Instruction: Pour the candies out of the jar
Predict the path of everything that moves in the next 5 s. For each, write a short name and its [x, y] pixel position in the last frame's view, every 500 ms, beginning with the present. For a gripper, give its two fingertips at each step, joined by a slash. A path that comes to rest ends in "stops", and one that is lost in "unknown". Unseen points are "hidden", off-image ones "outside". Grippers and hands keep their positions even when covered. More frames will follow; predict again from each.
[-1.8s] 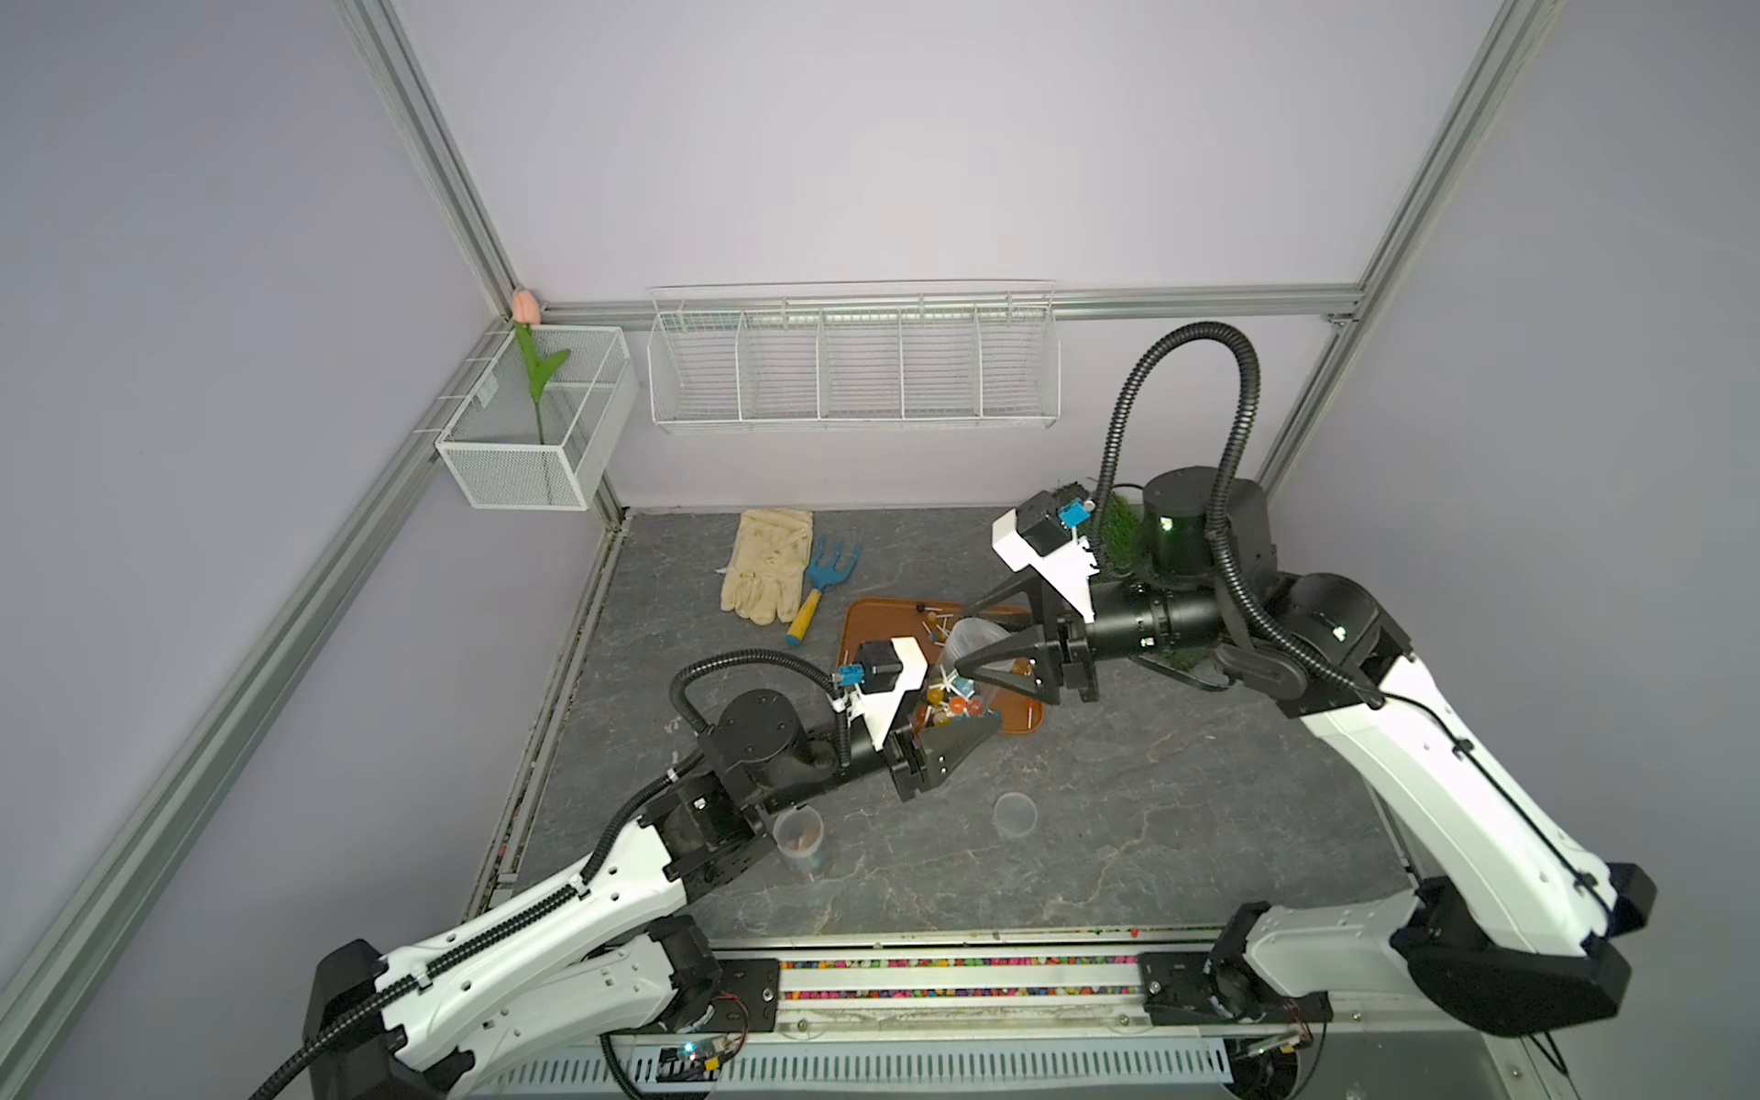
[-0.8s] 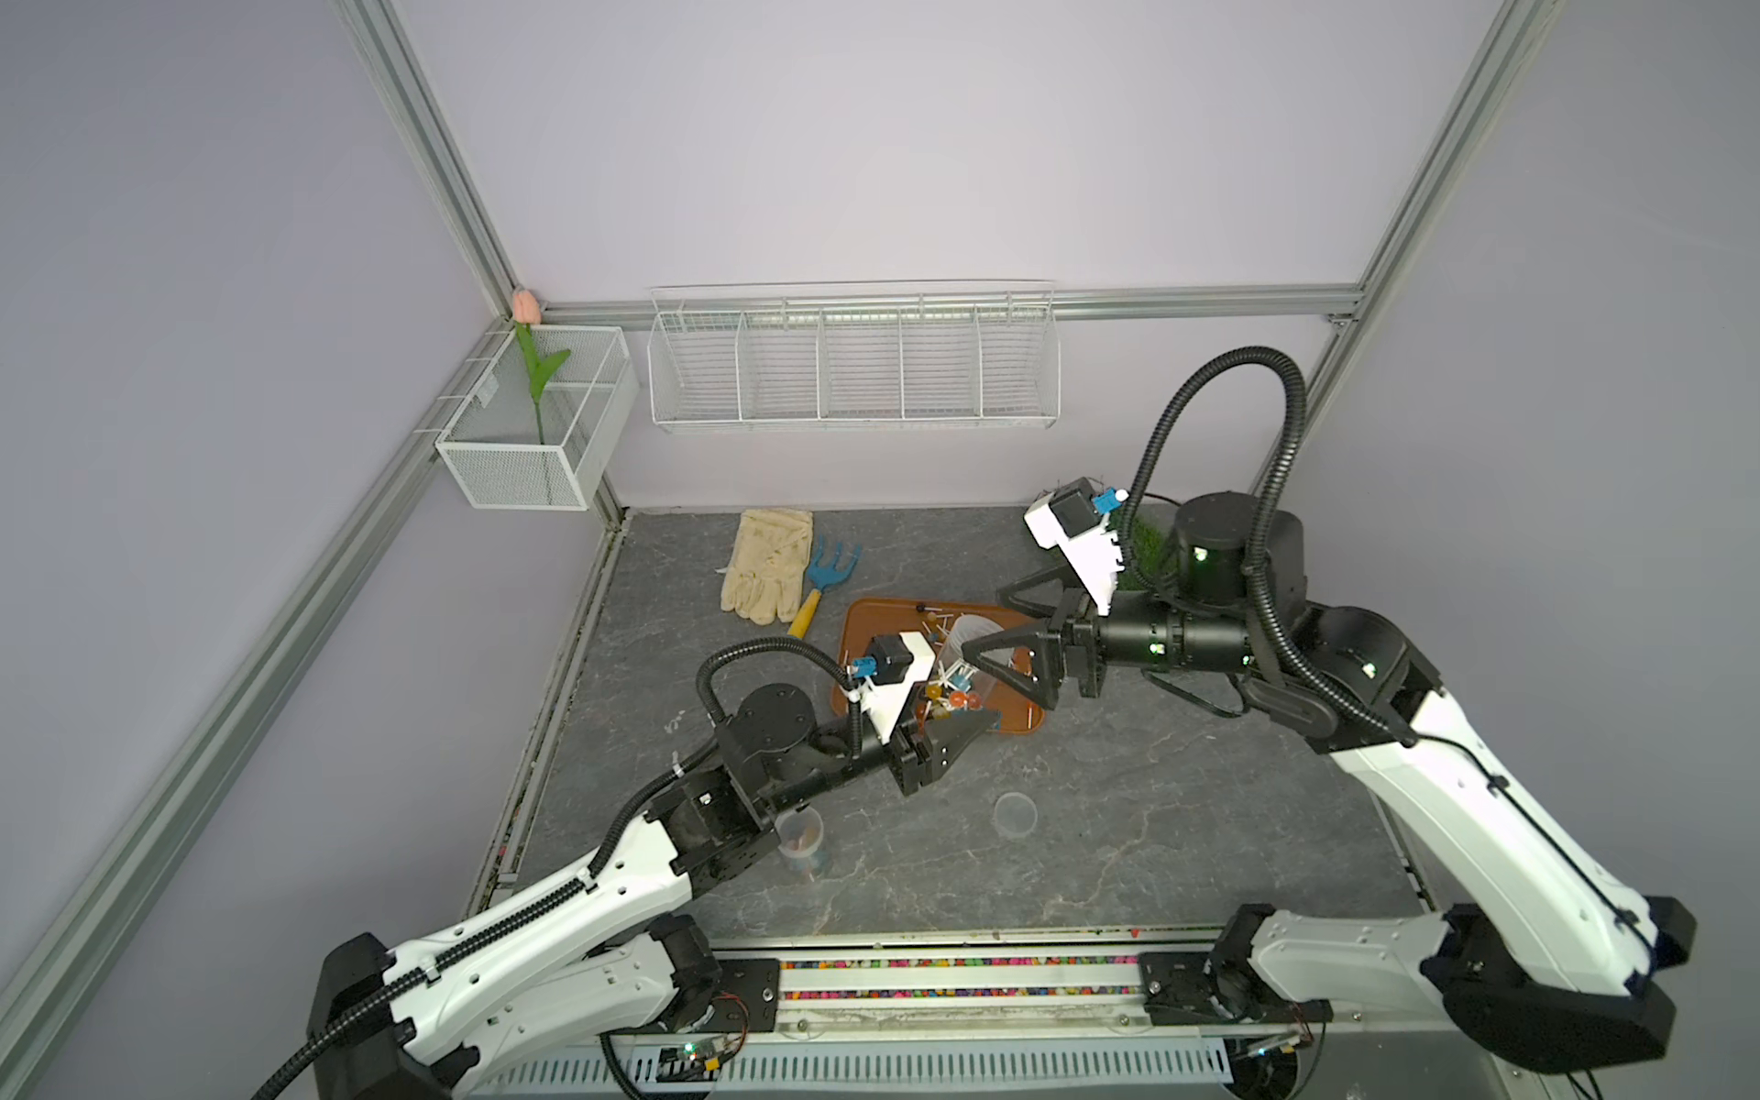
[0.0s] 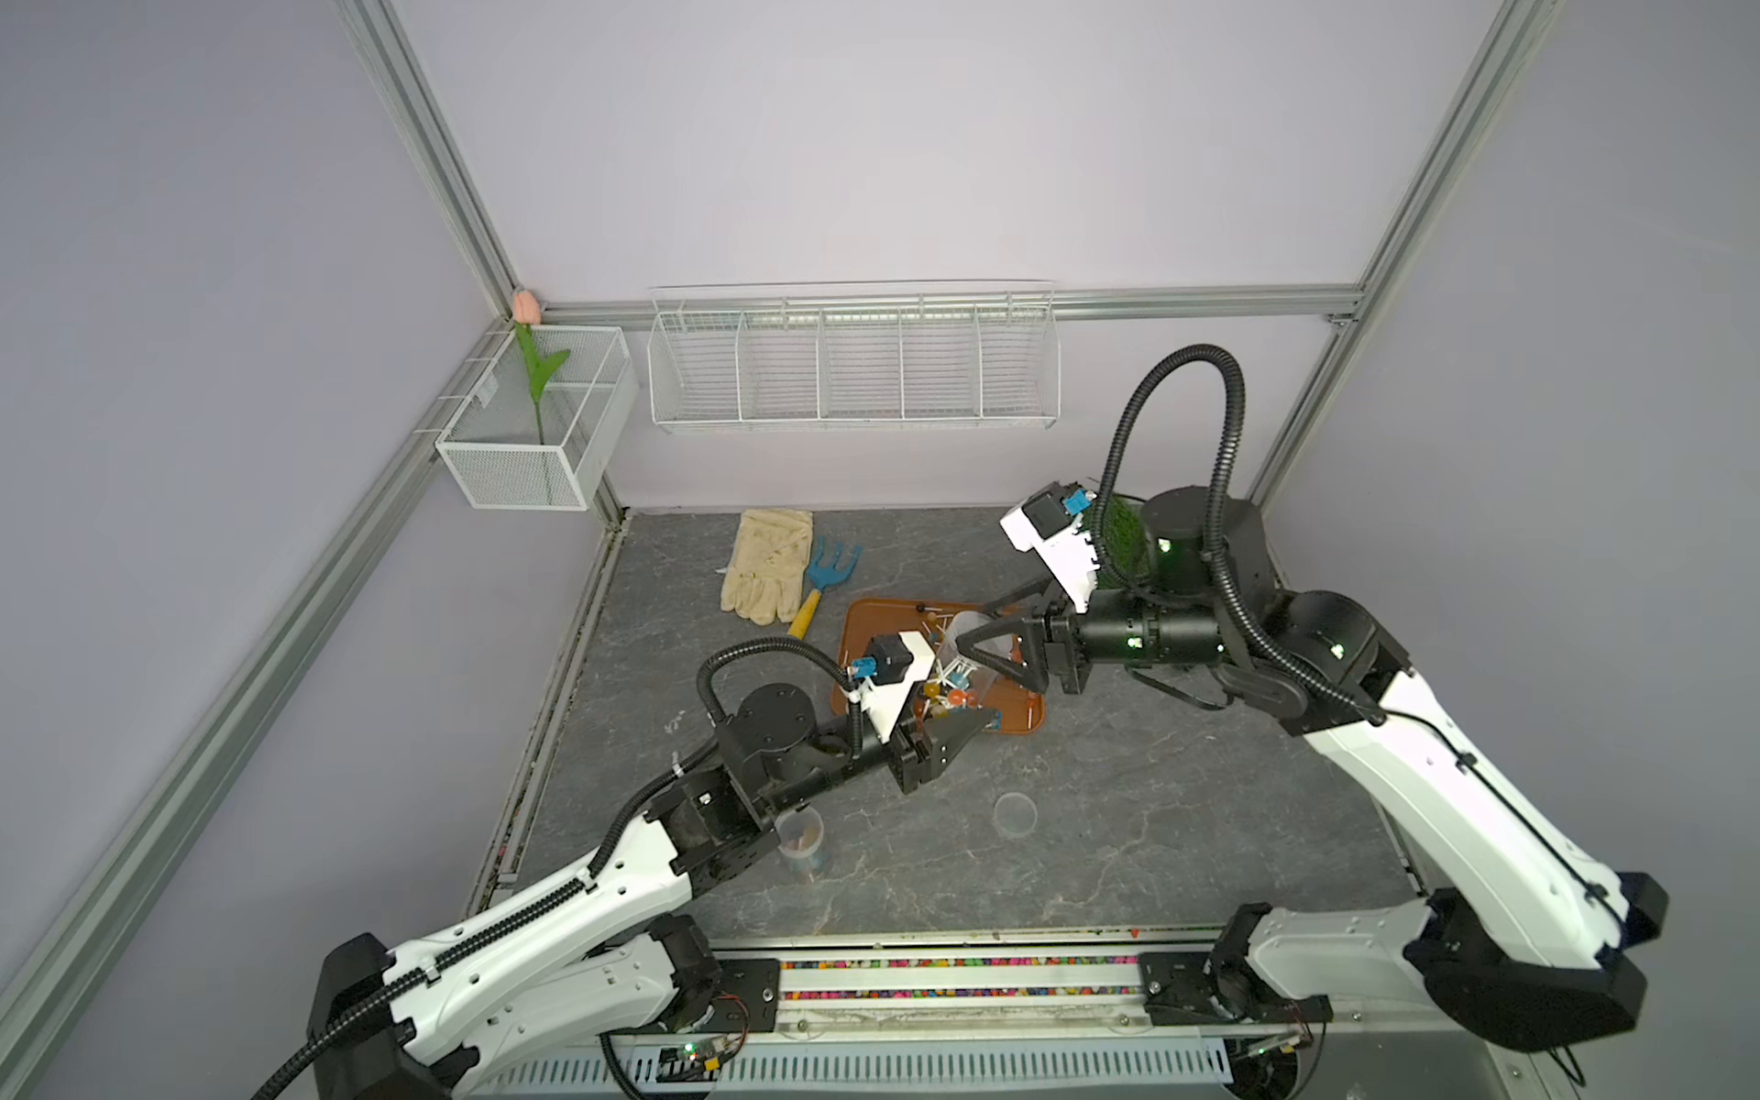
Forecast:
round translucent jar lid: [971, 638] [984, 646] [980, 644] [976, 642] [973, 641] [978, 645] [989, 675] [1027, 777] [1068, 871] [1086, 849] [1096, 860]
robot's left gripper: [962, 669]/[991, 712] [978, 670]/[1001, 723] [976, 675]/[1001, 722] [963, 667]/[992, 712] [960, 670]/[990, 713] [964, 672]/[993, 715] [973, 677]/[998, 725] [978, 682]/[1002, 730] [956, 669]/[987, 708] [945, 669]/[978, 704] [914, 664]/[950, 691]
robot's right gripper: [959, 641]/[981, 613] [973, 674]/[973, 618] [1000, 659]/[1020, 574] [983, 655]/[1018, 600] [952, 650]/[992, 602] [956, 639]/[978, 612] [959, 662]/[968, 617] [955, 686]/[956, 638] [986, 630]/[1006, 593] [1013, 621]/[1038, 595] [1026, 637]/[1053, 615]

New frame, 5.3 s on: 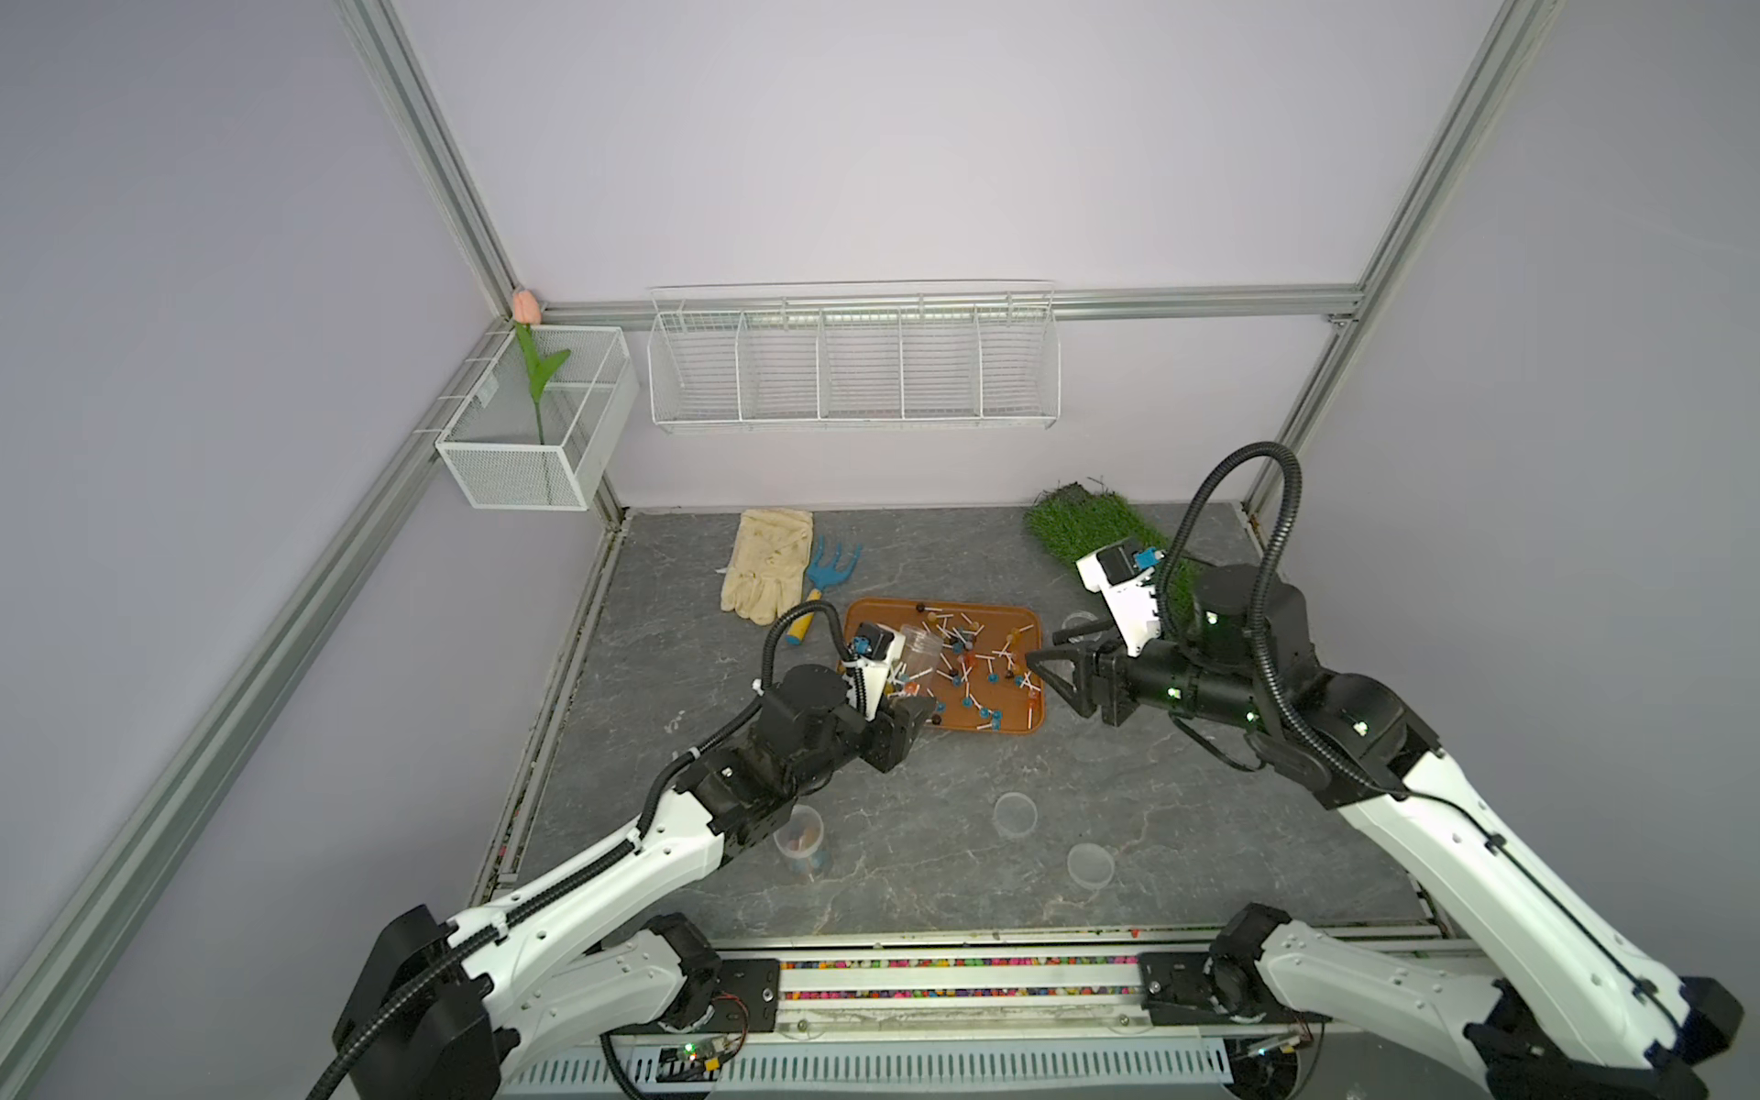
batch of colourful lollipop candies: [910, 674] hidden hidden hidden hidden [921, 630] [924, 635] [933, 656] stops
robot's left gripper: [896, 681]/[931, 702] [886, 675]/[920, 695] [852, 683]/[878, 711] [858, 661]/[868, 698] [866, 649]/[865, 688] [871, 654]/[867, 693] [870, 662]/[873, 701] [848, 646]/[878, 679] [869, 658]/[901, 691] [876, 667]/[909, 707] [890, 668]/[921, 710]
robot's right gripper: [1030, 654]/[1057, 635] [1038, 682]/[1065, 665] [1042, 711]/[1068, 692] [1041, 722]/[1067, 702] [1041, 723]/[1067, 703] [1052, 724]/[1079, 702] [1063, 730]/[1092, 708] [1091, 687]/[1124, 666] [1096, 681]/[1130, 660] [978, 622]/[1002, 603] [926, 654]/[941, 638]

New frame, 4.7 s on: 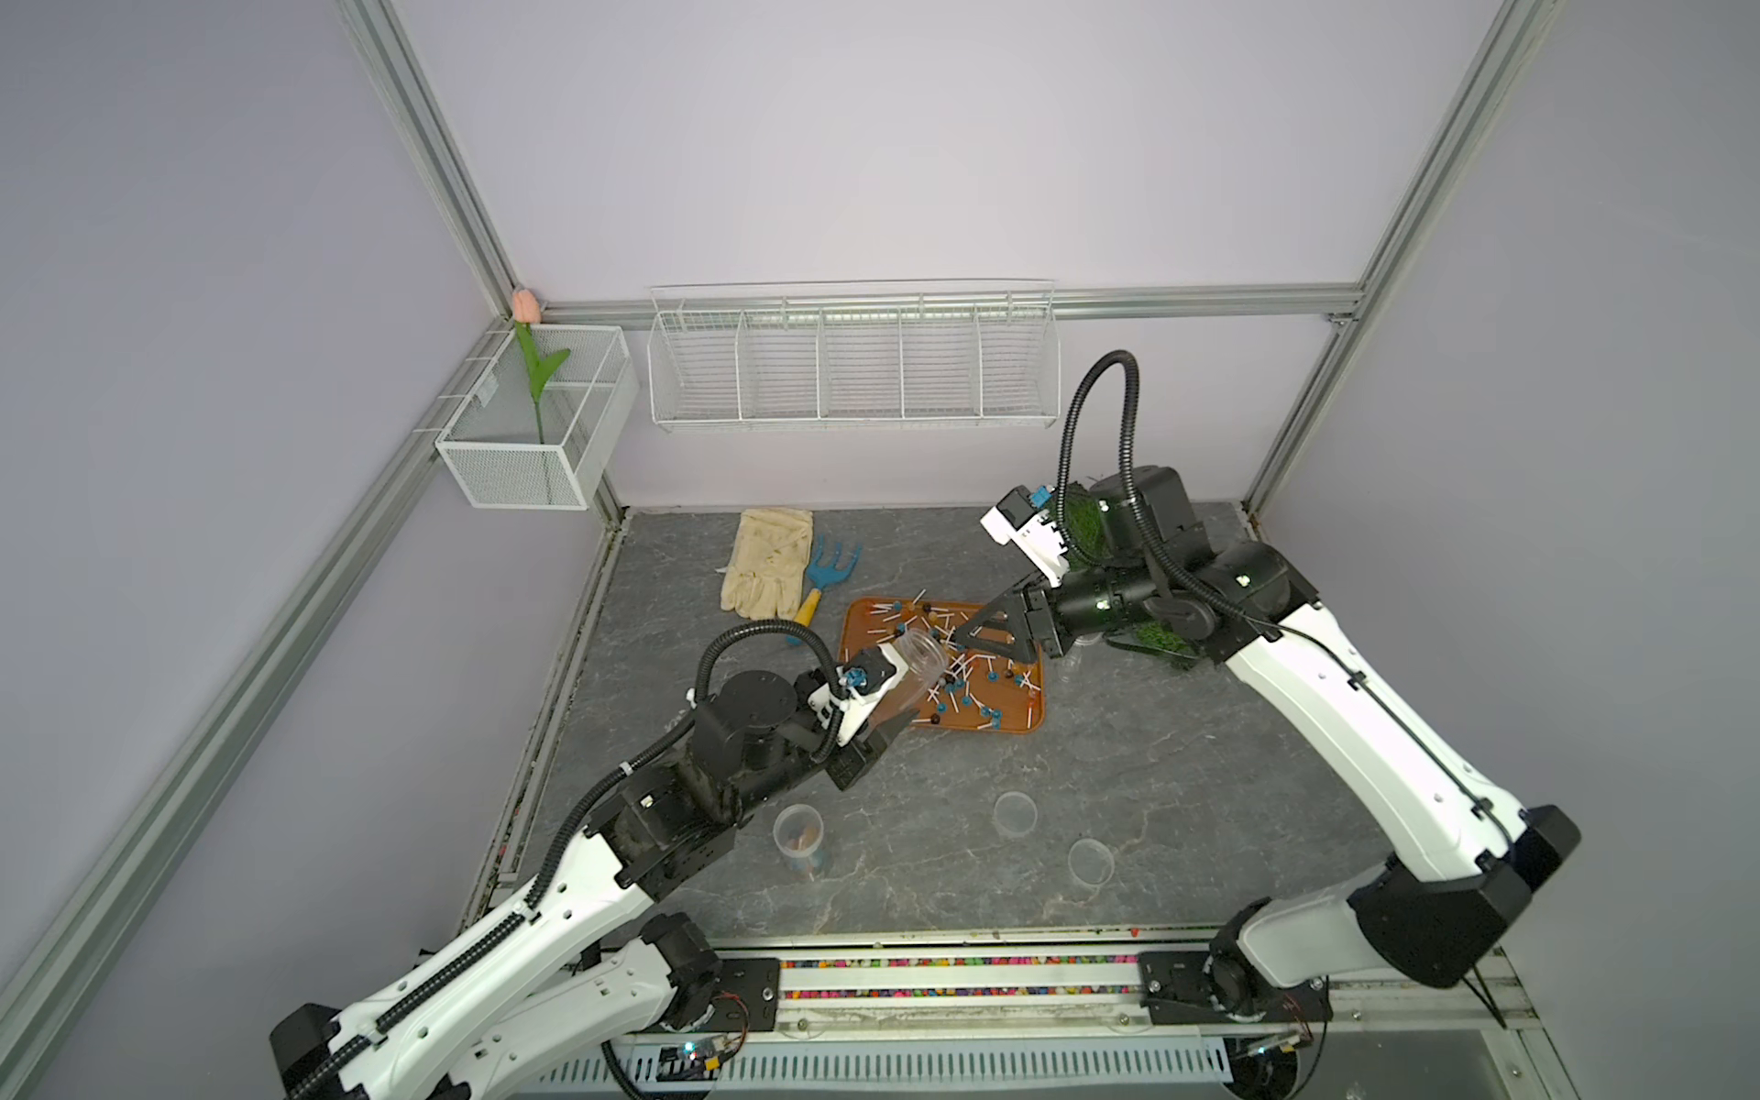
clear plastic candy jar: [910, 668] [918, 678] [1003, 678] [1093, 676] [1092, 679] [1092, 679] [1092, 679] [1092, 679] [1092, 679] hidden [1092, 679]
clear lidded jar of lollipops: [800, 839] [800, 839] [800, 839] [800, 839] [800, 839] [800, 839] [800, 839] [800, 839] [825, 796] [917, 687] [998, 640]
robot's left gripper: [883, 671]/[914, 712] [893, 670]/[923, 713] [830, 656]/[900, 713] [767, 680]/[848, 710] [744, 694]/[826, 709] [728, 705]/[808, 704] [684, 714]/[739, 669] [722, 730]/[760, 679] [721, 727]/[755, 679] [778, 664]/[831, 667] [920, 652]/[978, 711]
robot's right gripper: [957, 634]/[978, 617] [919, 658]/[929, 648] [1003, 625]/[1006, 623] [1114, 678]/[1119, 676] [1100, 669]/[1111, 666] [1095, 647]/[1138, 635] [917, 737]/[957, 685] [783, 856]/[817, 784] [771, 834]/[793, 796] [936, 623]/[967, 600] [993, 629]/[1020, 609]

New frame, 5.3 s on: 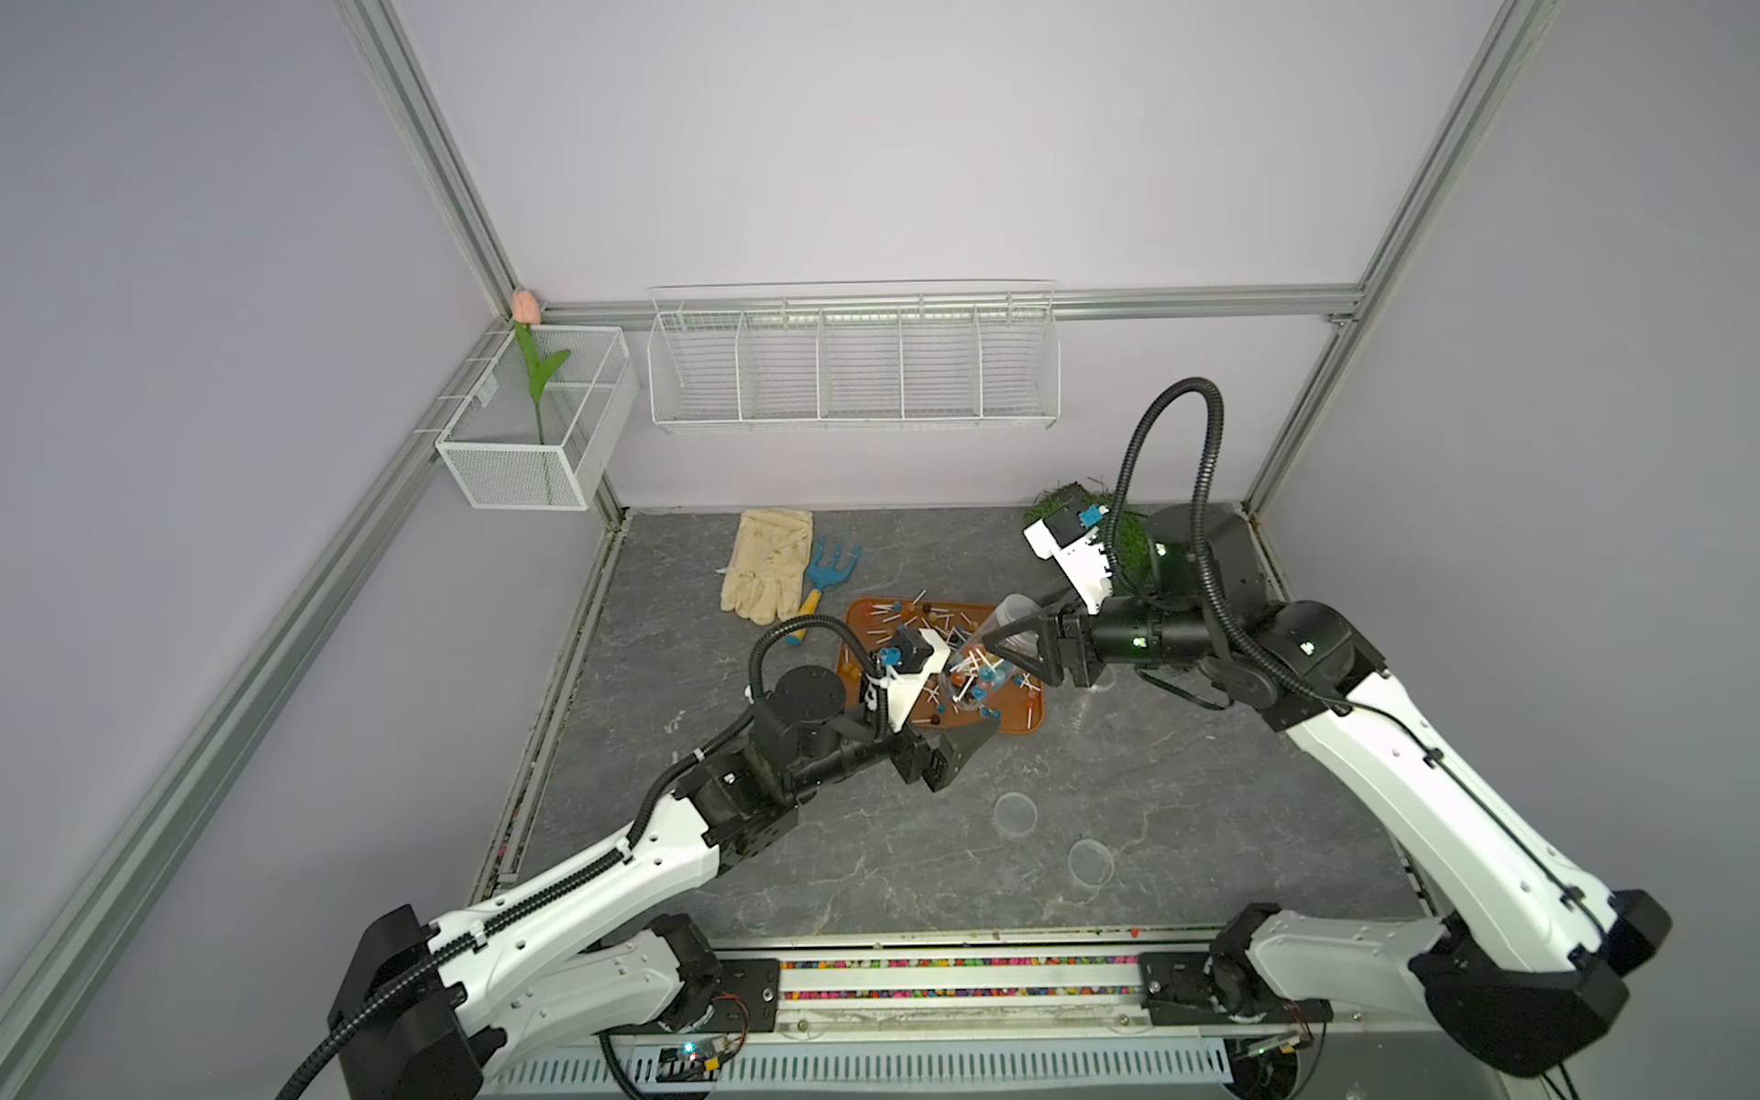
clear lidded jar of lollipops: [993, 643] [990, 645] [986, 646] [972, 645] [968, 645] [969, 643] [971, 643] [972, 651] [973, 657] [966, 650] [953, 642]
robot's left gripper: [947, 662]/[996, 725] [968, 659]/[1002, 708] [974, 664]/[1000, 703] [960, 657]/[990, 693] [956, 658]/[986, 692] [955, 658]/[986, 692] [955, 657]/[985, 691] [953, 657]/[984, 691] [976, 675]/[997, 717] [968, 674]/[991, 712] [949, 658]/[978, 694]
robot's right gripper: [987, 637]/[1011, 617] [978, 648]/[997, 627] [972, 650]/[1008, 616] [966, 597]/[1010, 574] [951, 600]/[983, 586] [951, 598]/[983, 584] [955, 596]/[988, 581] [960, 594]/[987, 581] [970, 643]/[972, 598] [981, 644]/[988, 573] [962, 597]/[1005, 561]

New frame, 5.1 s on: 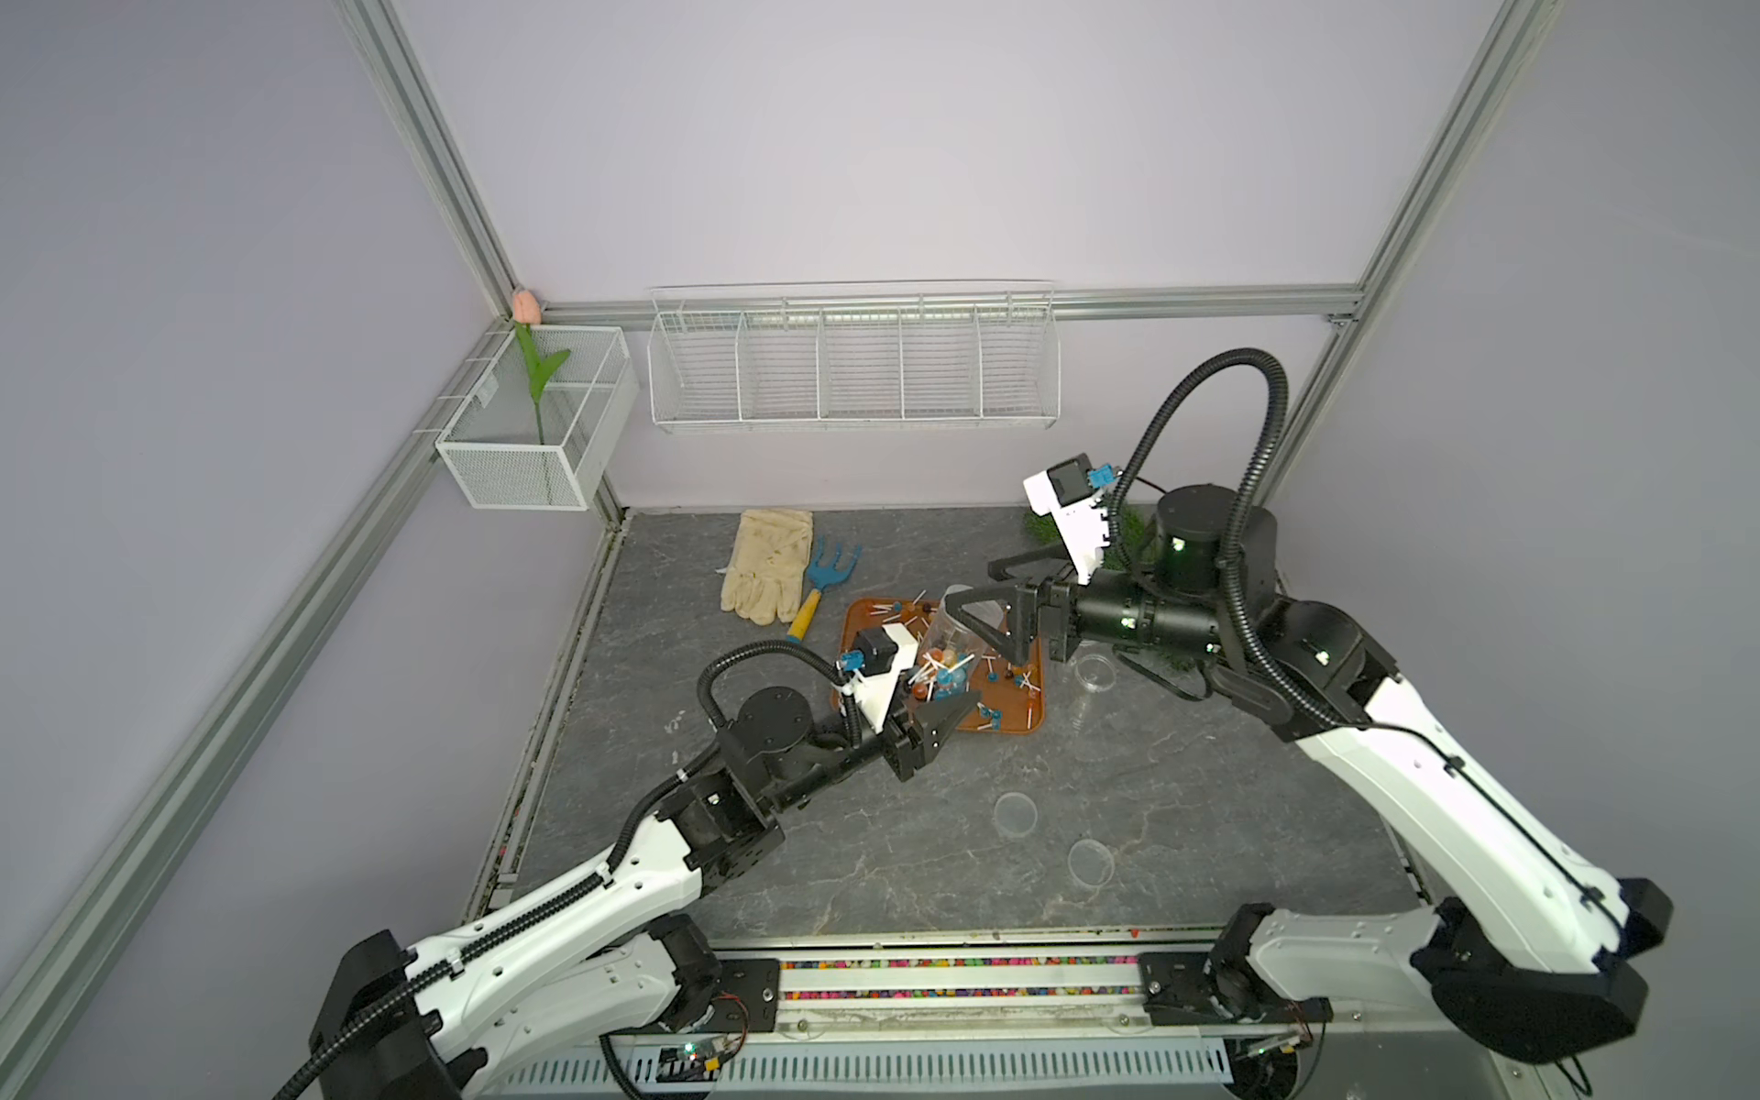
robot's right gripper: [950, 599]/[994, 566] [935, 600]/[962, 584] [938, 625]/[951, 592] [953, 679]/[945, 598] [945, 611]/[979, 563] [934, 613]/[972, 589] [933, 615]/[959, 597] [950, 630]/[960, 598] [961, 643]/[961, 599] [991, 624]/[1008, 554] [950, 598]/[989, 561]

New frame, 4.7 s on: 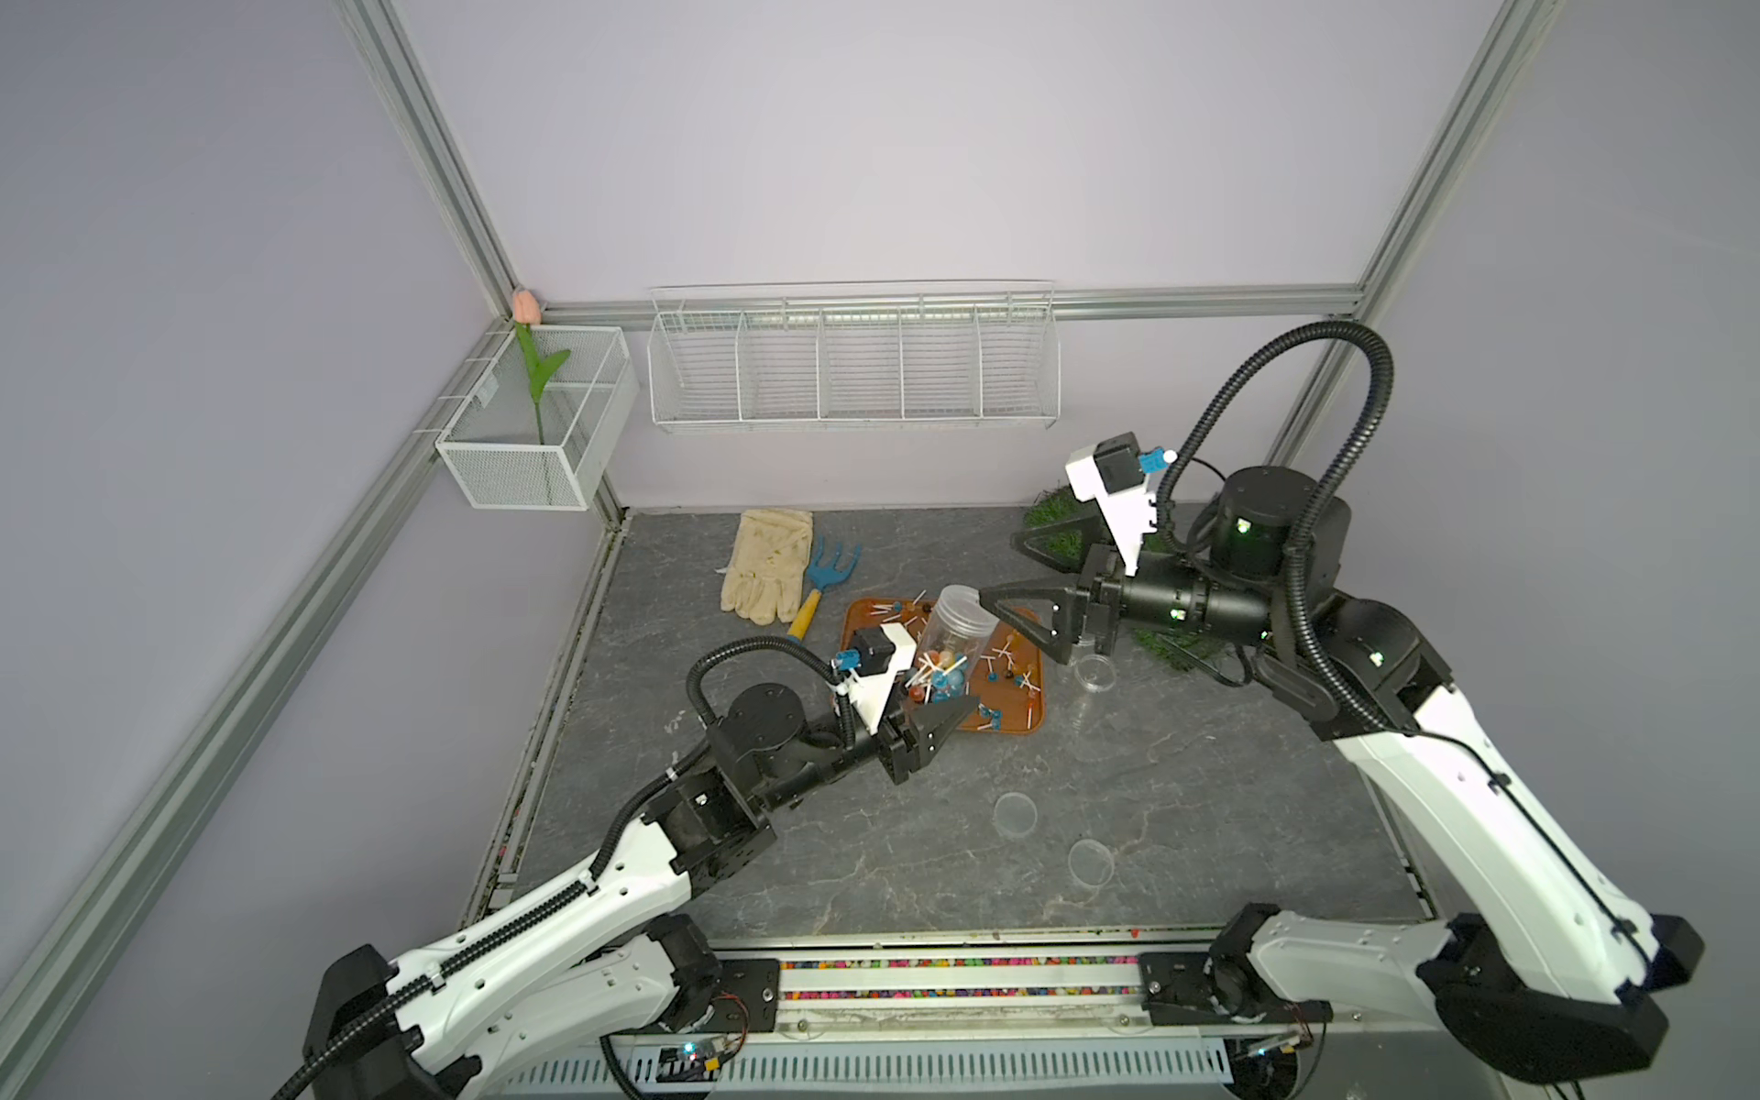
robot's right gripper: [985, 594]/[1018, 540] [934, 606]/[975, 573] [930, 603]/[957, 582] [944, 642]/[946, 595] [965, 665]/[970, 576] [935, 608]/[973, 563] [926, 612]/[949, 588] [941, 661]/[940, 612] [947, 677]/[942, 588] [960, 599]/[997, 540] [916, 623]/[950, 590]

